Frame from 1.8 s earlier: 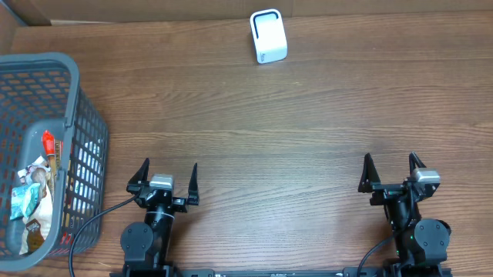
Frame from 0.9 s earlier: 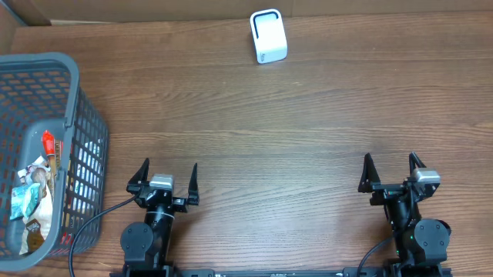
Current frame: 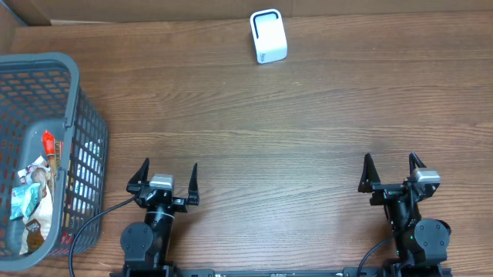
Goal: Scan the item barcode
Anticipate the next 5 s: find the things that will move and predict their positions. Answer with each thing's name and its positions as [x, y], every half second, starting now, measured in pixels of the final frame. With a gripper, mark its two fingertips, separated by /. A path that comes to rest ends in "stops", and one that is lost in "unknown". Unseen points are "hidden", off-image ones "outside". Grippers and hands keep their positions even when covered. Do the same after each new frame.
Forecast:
robot's left gripper: [151, 159]/[193, 165] [151, 159]/[193, 165] [151, 159]/[193, 165] [151, 159]/[193, 165] [151, 159]/[193, 165] [151, 159]/[193, 165] [144, 156]/[188, 162] [111, 124]/[166, 130] [42, 92]/[107, 87] [1, 148]/[34, 118] [15, 145]/[43, 119]
robot's right gripper: [368, 157]/[409, 154] [368, 157]/[409, 154] [368, 157]/[409, 154] [368, 157]/[409, 154] [368, 157]/[409, 154] [368, 157]/[409, 154] [367, 157]/[409, 154] [373, 161]/[417, 156] [368, 154]/[411, 148] [352, 150]/[391, 145] [350, 152]/[388, 146]

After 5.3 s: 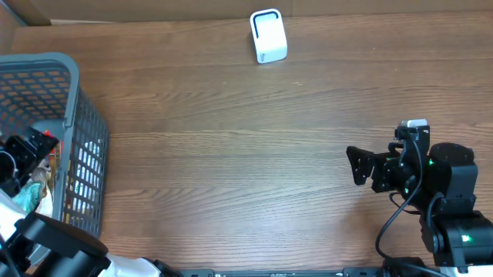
spaghetti pack with orange ends: [59, 187] [59, 187] [59, 187] [60, 187] [59, 185] [54, 174] [43, 154] [43, 148] [40, 145] [36, 142] [38, 136]
robot's left gripper: [27, 171]/[54, 142] [18, 172]/[42, 141] [29, 138]/[61, 119] [51, 154]/[77, 139] [63, 152]/[68, 150] [27, 127]/[32, 125] outside/[2, 108] [4, 111]/[4, 111] outside outside outside
robot's right gripper: [350, 152]/[387, 146] [349, 153]/[386, 146] [346, 152]/[382, 147] [343, 153]/[379, 149] stops

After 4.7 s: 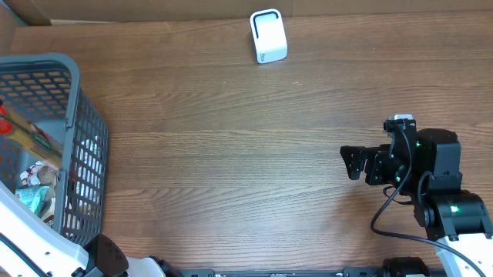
spaghetti pack with orange ends: [36, 142] [39, 133] [39, 131] [37, 132] [39, 132] [39, 134] [20, 131] [29, 116] [113, 100] [217, 111] [276, 132]
robot's left gripper: outside outside outside/[22, 113] [5, 137]/[34, 112] [32, 146]/[58, 127] [41, 141]/[46, 137] outside [9, 101]/[18, 97] [136, 99]/[143, 98] [223, 124]/[229, 123] [284, 138]/[292, 137]

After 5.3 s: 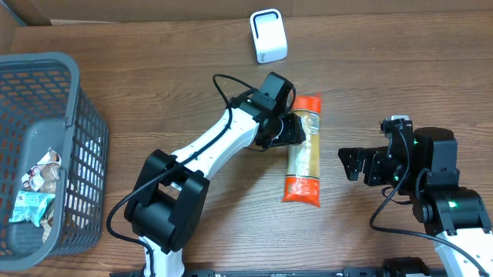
beige plastic pouch: [48, 195] [48, 195] [48, 195] [48, 195] [48, 195] [48, 195] [48, 195] [42, 185] [32, 175] [43, 166] [111, 173]
robot's left gripper: [285, 139]/[303, 138] [264, 96]/[286, 94] [82, 82]/[114, 65] outside/[22, 132] [38, 183]/[59, 159] [52, 192]/[73, 171] [66, 189]/[66, 189] [53, 178]/[53, 178] [6, 151]/[6, 151] outside [93, 107]/[93, 107]

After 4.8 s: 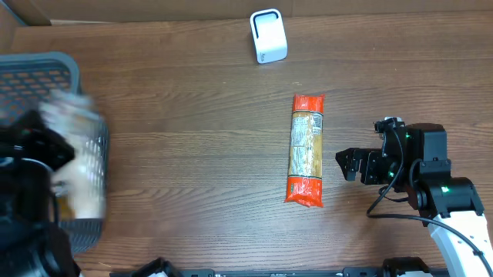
beige plastic pouch: [71, 158] [172, 195] stops
white tube with gold cap: hidden hidden [86, 177] [86, 177] [86, 177] [86, 177] [83, 174] [43, 144] [72, 99] [133, 108] [198, 132]
robot's left gripper: [35, 111]/[36, 110] [165, 98]/[165, 98] [87, 85]/[125, 72] outside/[14, 121] [40, 182]/[59, 155] [80, 180]/[98, 161] [88, 167]/[89, 166] [39, 135]/[40, 134] [60, 78]/[61, 78] [214, 97]/[214, 97] [264, 144]/[265, 144]

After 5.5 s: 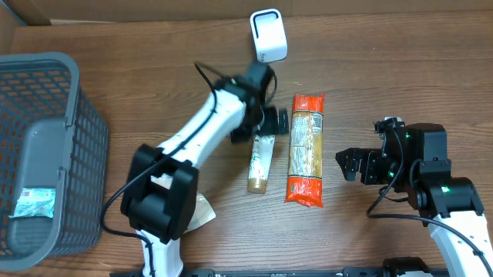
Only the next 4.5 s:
teal wipes packet: [34, 203] [34, 203] [34, 203] [34, 203] [34, 203] hidden hidden [11, 95] [95, 83] [196, 111]
robot's left gripper: [252, 136]/[286, 131] [137, 73]/[181, 57] outside/[26, 116] [17, 198]/[28, 156] [36, 216]/[47, 177] [51, 215]/[57, 194] [60, 200]/[61, 199] [27, 129]/[28, 129] [116, 100]/[116, 100] [213, 129]/[213, 129]

